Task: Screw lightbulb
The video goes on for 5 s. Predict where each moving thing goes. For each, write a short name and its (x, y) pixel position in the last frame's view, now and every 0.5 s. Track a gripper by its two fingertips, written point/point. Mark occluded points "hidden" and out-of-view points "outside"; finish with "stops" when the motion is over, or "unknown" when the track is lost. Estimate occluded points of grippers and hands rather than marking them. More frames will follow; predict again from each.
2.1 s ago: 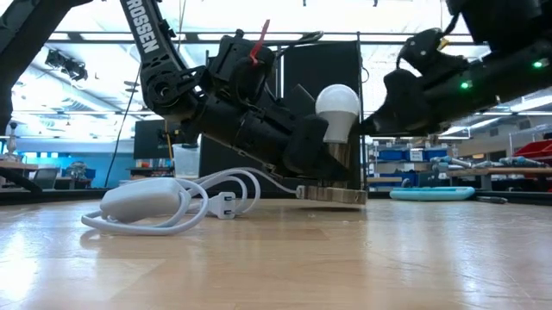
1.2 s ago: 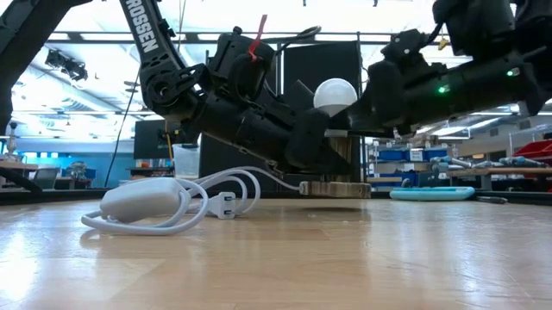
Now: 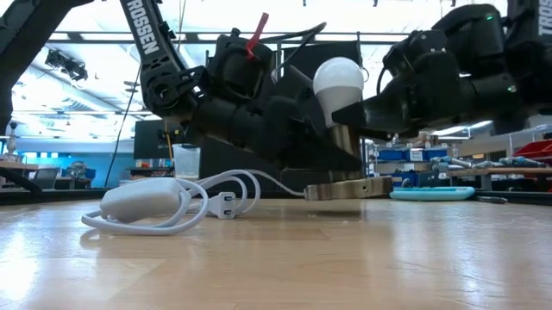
white light bulb: (339, 91) (339, 93) (339, 95) (352, 113) (375, 145) (399, 177) (410, 188) (442, 188) (460, 189) (461, 189) (451, 188)
metal lamp socket base with white cord: (348, 168) (349, 166) (350, 164) (346, 166) (338, 172) (331, 177) (329, 171) (321, 183) (320, 184) (324, 185) (325, 185)
robot's left gripper: (360, 164)/(362, 162) (364, 154)/(364, 150) (364, 155)/(364, 151) (362, 159)/(364, 155) (361, 153)/(365, 150) (337, 177)/(348, 174) (333, 170)/(345, 169) (325, 177)/(341, 180) (317, 166)/(331, 168) (297, 111)/(310, 113) (241, 133)/(237, 132)
robot's right gripper: (331, 119)/(328, 124) (337, 106)/(326, 114) (336, 111)/(325, 123) (347, 118)/(335, 135) (377, 139)/(366, 152) (370, 169)/(376, 174) (357, 136)/(364, 144) (356, 123)/(362, 133) (361, 111)/(366, 123) (390, 68)/(389, 82) (420, 68)/(406, 82)

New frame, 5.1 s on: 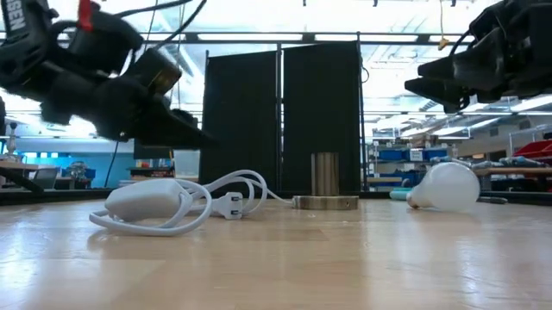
white light bulb: (447, 188) (420, 188) (421, 188) (439, 188) (459, 188) (446, 188) (433, 188) (422, 188) (425, 188) (448, 188) (449, 188)
robot's left gripper: (228, 144)/(221, 141) (201, 169)/(197, 172) (189, 190)/(189, 188) (182, 197)/(169, 194) (185, 187)/(174, 183) (180, 106)/(167, 92) (166, 39)/(150, 16) (153, 37)/(136, 15) (144, 66)/(126, 47) (141, 85)/(123, 68) (142, 80)/(124, 63)
robot's right gripper: (418, 70)/(405, 83) (417, 68)/(404, 81) (425, 100)/(412, 107) (435, 101)/(420, 107) (441, 107)/(426, 112) (436, 89)/(425, 98) (437, 80)/(428, 90) (438, 68)/(429, 80) stops

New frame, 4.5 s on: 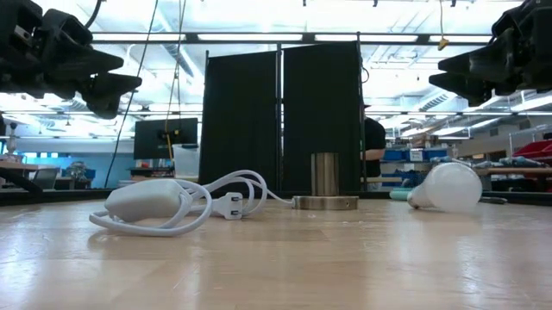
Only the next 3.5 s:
white light bulb: (448, 188) (449, 188) (450, 188) (446, 188) (437, 188) (427, 188) (448, 188) (455, 188)
robot's left gripper: (141, 85)/(123, 68) (142, 80)/(124, 63) (142, 73)/(124, 55) stops

